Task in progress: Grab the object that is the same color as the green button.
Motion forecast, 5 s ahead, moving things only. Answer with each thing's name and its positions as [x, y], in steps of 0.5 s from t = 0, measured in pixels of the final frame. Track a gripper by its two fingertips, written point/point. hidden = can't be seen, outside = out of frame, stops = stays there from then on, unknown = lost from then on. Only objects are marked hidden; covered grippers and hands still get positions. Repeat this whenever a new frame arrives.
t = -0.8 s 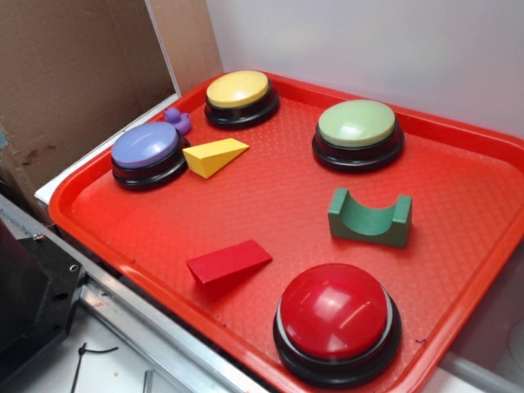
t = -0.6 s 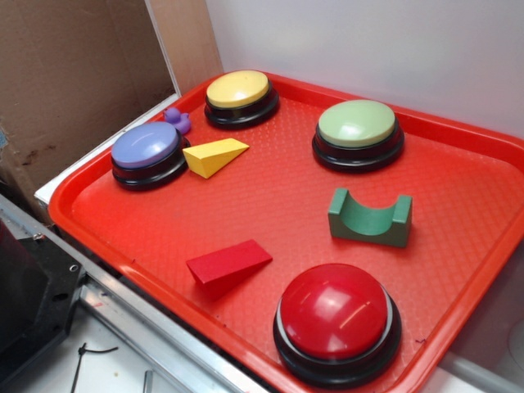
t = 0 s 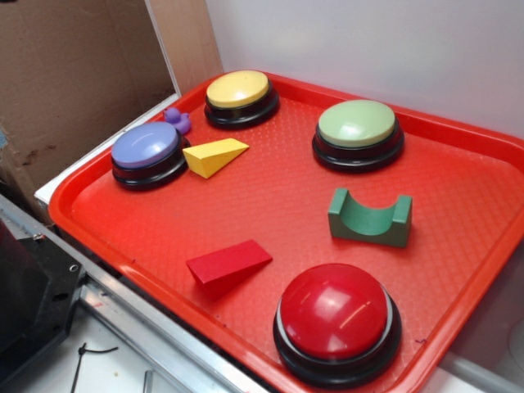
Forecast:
green arch block: [370, 219] [370, 219] [370, 219] [370, 219] [370, 219] [370, 219] [370, 219] [370, 219] [370, 219] [279, 148] [189, 77]
robot's right gripper: outside outside/[163, 2] [240, 16]/[226, 56] [244, 68]/[227, 115] [298, 69]/[296, 113] [320, 117]/[316, 167] [320, 171]/[325, 219] [335, 204]/[342, 248] [355, 215]/[360, 255] [339, 204]/[343, 239] [194, 112]/[220, 146]

